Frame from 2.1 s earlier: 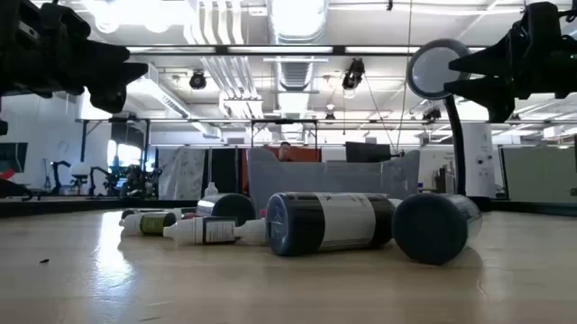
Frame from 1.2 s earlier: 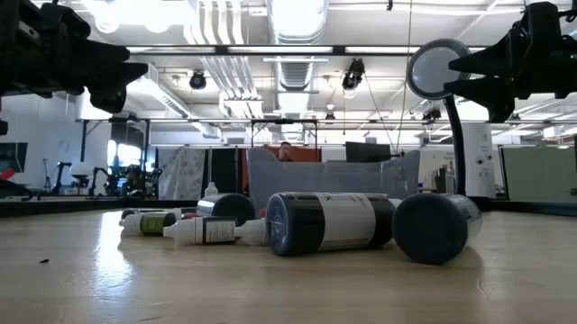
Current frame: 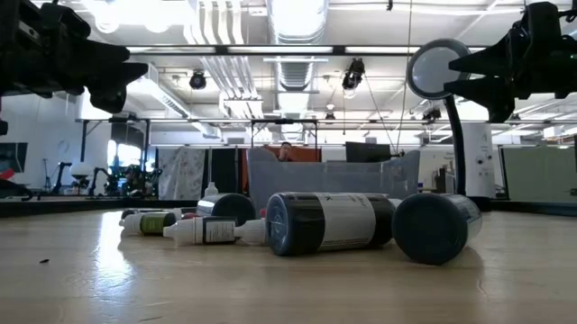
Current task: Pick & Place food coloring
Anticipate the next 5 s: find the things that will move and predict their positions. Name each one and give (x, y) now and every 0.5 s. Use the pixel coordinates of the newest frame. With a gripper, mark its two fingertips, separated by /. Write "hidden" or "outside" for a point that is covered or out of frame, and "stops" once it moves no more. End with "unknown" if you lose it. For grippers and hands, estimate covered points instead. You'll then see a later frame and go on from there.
dark bottle with blue nozzle: (437, 228) (437, 228) (437, 228) (437, 228) (437, 228) (437, 228) (437, 228) (437, 228) (435, 227) (433, 222) (417, 115)
large black bottle with white cap: (337, 222) (337, 222) (337, 222) (337, 222) (337, 222) (337, 222) (337, 222) (337, 222) (336, 222) (330, 222) (309, 220)
robot's left gripper: (142, 77)/(130, 65) (142, 77)/(130, 65) (142, 77)/(130, 65) (140, 81)/(133, 58) (141, 84)/(137, 60) (138, 95)/(135, 71) (137, 96)/(134, 72) (137, 99)/(135, 75) (137, 100)/(135, 76) (137, 102)/(135, 79) (139, 104)/(138, 81)
robot's right gripper: (446, 70)/(443, 88) (446, 58)/(443, 86) (444, 73)/(446, 99) (433, 93)/(439, 123) (466, 173)/(500, 200) (553, 210)/(530, 221) (561, 175)/(480, 183) (488, 221)/(421, 209) (482, 239)/(428, 230) (490, 241)/(453, 235) (472, 134)/(453, 136)

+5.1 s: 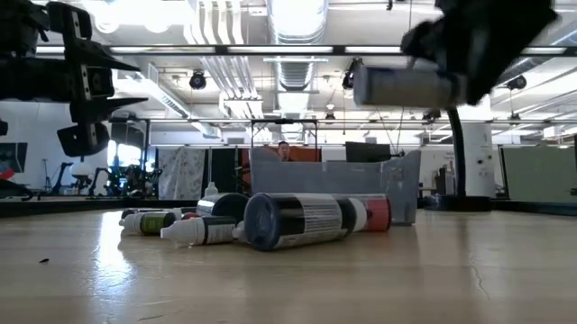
dark bottle with blue nozzle: (413, 88) (322, 106) hidden hidden hidden hidden hidden hidden hidden hidden (308, 150)
robot's left gripper: (141, 107)/(140, 84) (142, 107)/(142, 85) (145, 110)/(145, 88) (145, 111)/(146, 89) (145, 112)/(146, 90) (145, 113)/(146, 91) (145, 113)/(146, 91) stops
robot's right gripper: (454, 106)/(441, 109) (356, 112)/(362, 119) (374, 122)/(377, 129) (295, 172)/(291, 168) (280, 202)/(277, 194) (298, 194)/(290, 190) (338, 201)/(319, 198) (332, 181)/(314, 178) (342, 207)/(320, 203) (343, 212)/(327, 207) (298, 161)/(296, 161)

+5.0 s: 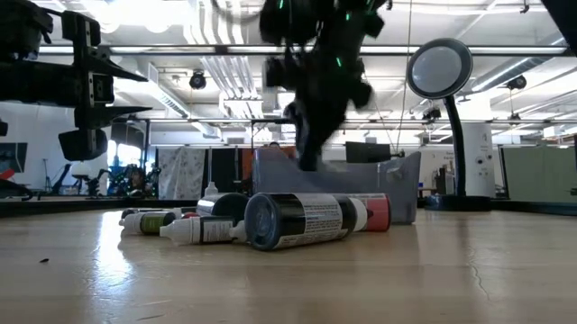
dark bottle with blue nozzle: (308, 150) (285, 130) (279, 147) (272, 164) (270, 171) (270, 171) (270, 171) (269, 171) (271, 173) stops
translucent plastic bin: (336, 189) (336, 189) (336, 189) (336, 189) (336, 189) (336, 189) (336, 189) (335, 189) (329, 190) (324, 190) (323, 190)
robot's right gripper: (298, 161)/(296, 161) (272, 106)/(280, 113) (273, 133)/(281, 138) (259, 151)/(272, 156) (262, 138)/(279, 144) (346, 110)/(347, 119) (361, 145)/(358, 147) (325, 177)/(321, 171) (310, 180)/(312, 175) (300, 163)/(303, 158) (325, 152)/(317, 154)

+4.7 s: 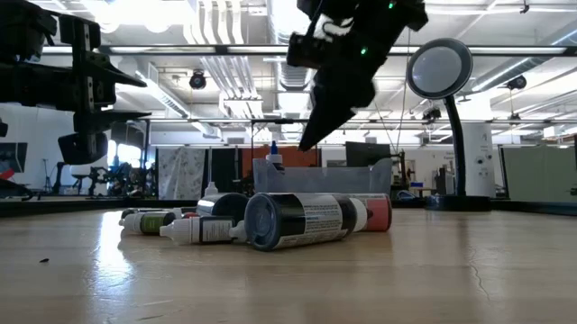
red-labelled bottle with clear cap: (348, 212) (348, 212) (348, 212) (349, 212) (351, 212) (323, 159) (311, 147) (316, 179) (311, 187) (305, 195) (306, 198)
robot's right gripper: (304, 149)/(304, 147) (315, 162)/(312, 165) (287, 208)/(289, 202) (293, 229)/(294, 221) (301, 226)/(301, 221) (263, 117)/(280, 122) (298, 125)/(318, 131) (300, 163)/(321, 168) (299, 151)/(320, 157) (294, 154)/(328, 165) (314, 119)/(345, 134)

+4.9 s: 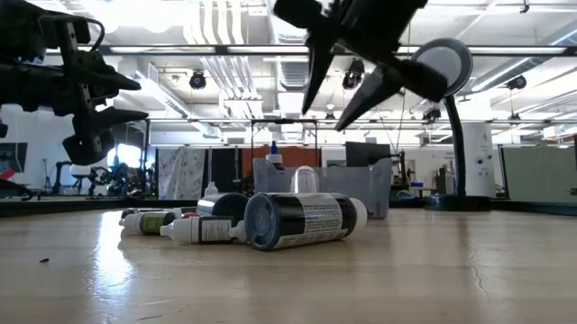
red-labelled bottle with clear cap: (306, 198) hidden hidden hidden hidden (360, 213) (356, 213) (361, 213) (346, 156) (339, 131) (352, 175)
robot's right gripper: (307, 116)/(336, 130) (289, 161)/(334, 180) (283, 194)/(330, 209) (296, 215)/(328, 223) (300, 196)/(309, 199) (312, 163)/(322, 167) (286, 192)/(331, 207) (307, 219)/(331, 224) (300, 157)/(312, 161) (341, 133)/(358, 137) (345, 153)/(365, 156)

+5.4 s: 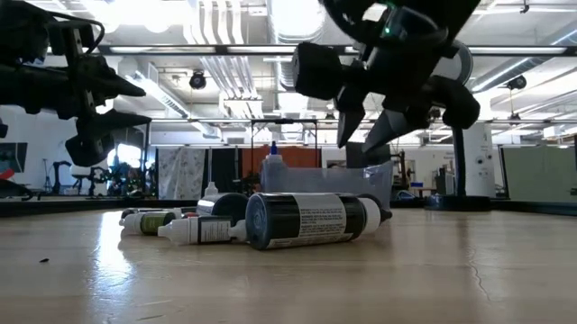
red-labelled bottle with clear cap: (362, 211) (362, 211) (362, 211) (363, 196) (364, 182) (365, 168) (378, 191) (394, 201) (410, 209) (424, 215) (424, 215)
robot's left gripper: (145, 129)/(144, 108) (145, 129)/(144, 108) (144, 131)/(144, 110) (144, 132)/(144, 111) (144, 132)/(144, 111) (145, 132)/(143, 113) (143, 153)/(142, 135) (143, 157)/(142, 140) (144, 153)/(146, 133) stops
robot's right gripper: (341, 143)/(362, 146) (371, 168)/(401, 175) (334, 201)/(386, 217) (365, 221)/(395, 226) (345, 121)/(362, 130) (348, 163)/(366, 165) (349, 195)/(369, 197) (372, 206)/(399, 210) (361, 172)/(410, 186) (362, 202)/(401, 212) (376, 226)/(403, 228)

